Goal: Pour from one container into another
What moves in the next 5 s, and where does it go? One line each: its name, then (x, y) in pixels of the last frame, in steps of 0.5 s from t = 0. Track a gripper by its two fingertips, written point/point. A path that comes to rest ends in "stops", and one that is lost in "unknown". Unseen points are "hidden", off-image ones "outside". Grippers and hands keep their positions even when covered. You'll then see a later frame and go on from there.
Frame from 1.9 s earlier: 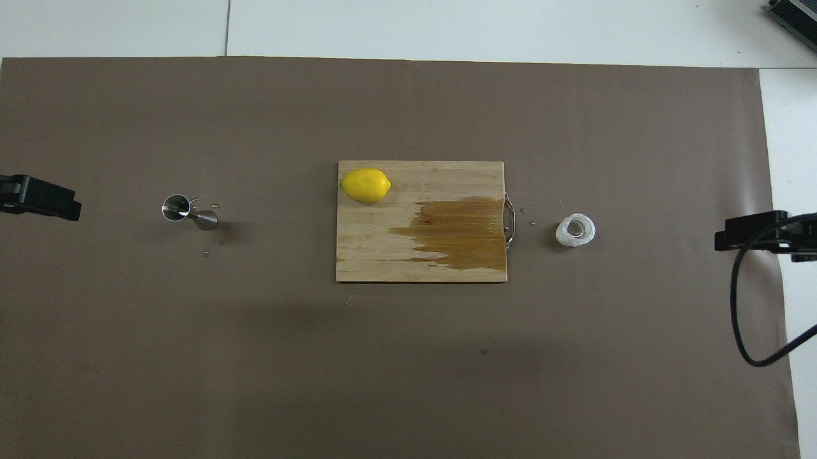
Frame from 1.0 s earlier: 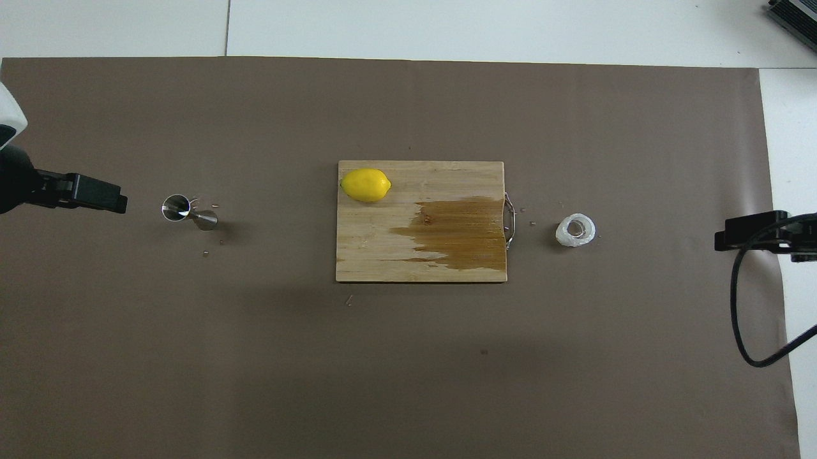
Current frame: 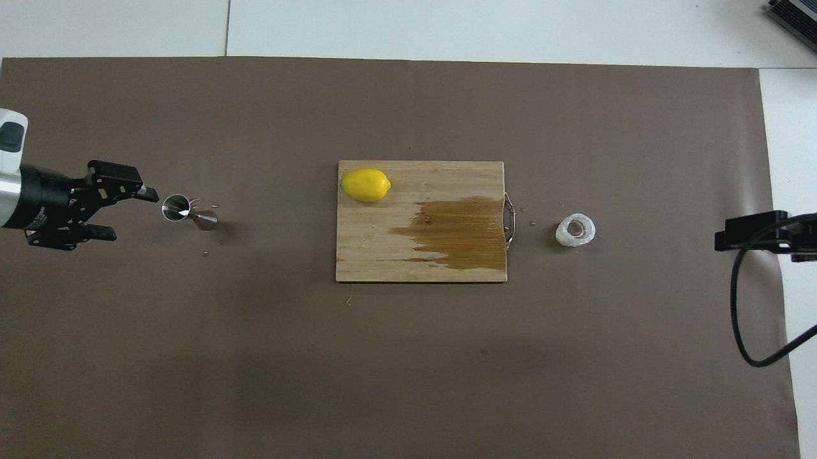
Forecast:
robot's left gripper: (153, 196)/(114, 231) (151, 180)/(149, 236) (135, 175)/(164, 220) (145, 182)/(183, 217) (151, 189)/(191, 220) (149, 191)/(190, 220) (159, 192)/(200, 221) (162, 193)/(198, 218) (166, 195)/(196, 215) stops

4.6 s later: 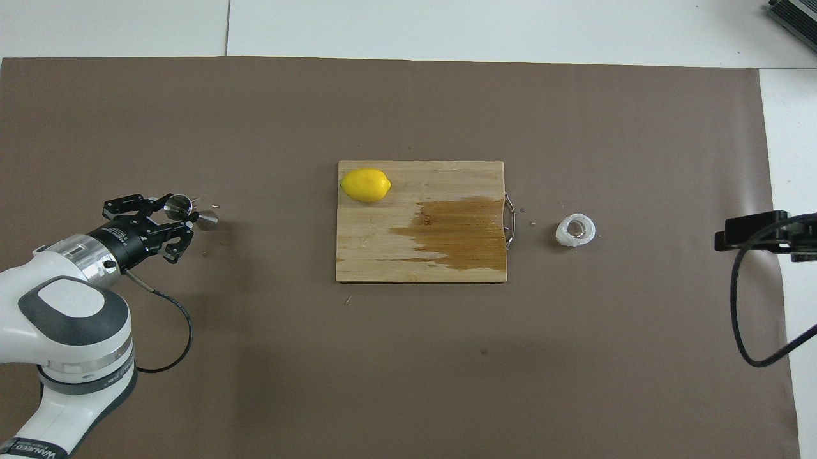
metal jigger: (190, 213) (190, 213) (190, 210) (211, 193) (304, 186) (392, 209) (447, 204) (467, 225) (471, 234) stops
robot's left gripper: (170, 196)/(193, 212) (170, 196)/(193, 212) (170, 194)/(192, 210) (194, 174)/(216, 192) (284, 165)/(307, 186) (382, 191)/(402, 215) (442, 190)/(461, 212) (460, 209)/(477, 231) (465, 220)/(479, 243) (456, 213)/(479, 249) (459, 204)/(488, 248)

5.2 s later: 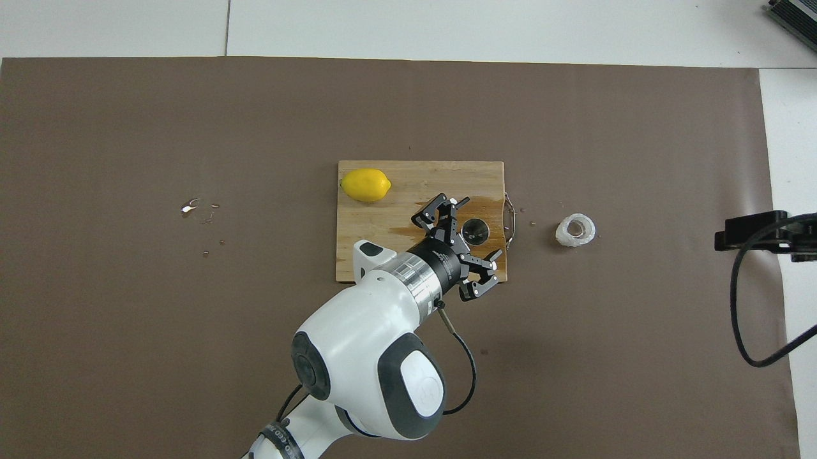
robot's left gripper: (465, 200)/(495, 247) (426, 164)/(445, 218) (372, 144)/(373, 201) (315, 123)/(295, 178) (252, 131)/(216, 175) (204, 177)/(148, 190) (160, 205)/(97, 202) (98, 224)/(26, 218) stops
robot's right gripper: (793, 252)/(721, 242) (793, 252)/(721, 242) (793, 252)/(721, 242) (793, 252)/(721, 242) (795, 269)/(722, 264) (784, 243)/(733, 281) (713, 220)/(701, 278) (625, 217)/(635, 266) (585, 216)/(594, 260) (566, 218)/(574, 261) (557, 219)/(564, 259)

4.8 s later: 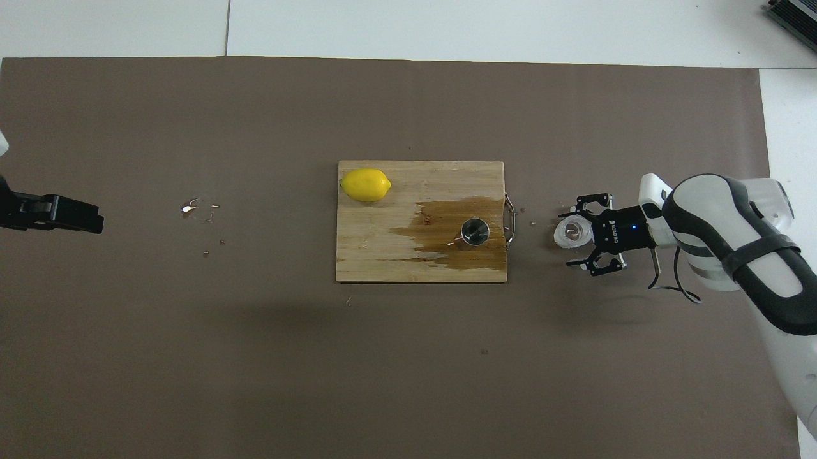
small clear glass cup: (573, 232) (570, 233) (564, 223) (542, 224) (523, 224) (512, 227) (507, 230) (506, 232) hidden hidden hidden
robot's right gripper: (560, 218)/(568, 261) (556, 226)/(560, 249) (550, 213)/(548, 234) (534, 219)/(530, 242) (527, 218)/(521, 243) (521, 222)/(513, 247) (522, 224)/(510, 248) (525, 225)/(513, 250) (517, 227)/(506, 252) stops

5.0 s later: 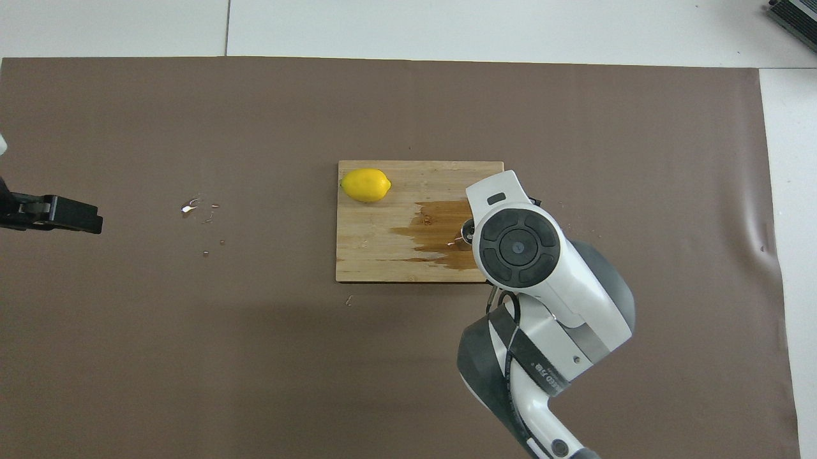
small clear glass cup: hidden hidden (507, 224) (525, 211) (560, 203) (571, 214) (577, 223) stops
robot's right gripper: (518, 227)/(507, 252) (517, 222)/(506, 247) (522, 214)/(512, 240) (529, 202)/(524, 229) (554, 193)/(552, 219) (561, 204)/(560, 227) (566, 214)/(566, 236) (578, 195)/(577, 239) (610, 202)/(600, 247) (630, 208)/(598, 241) (673, 220)/(620, 229)

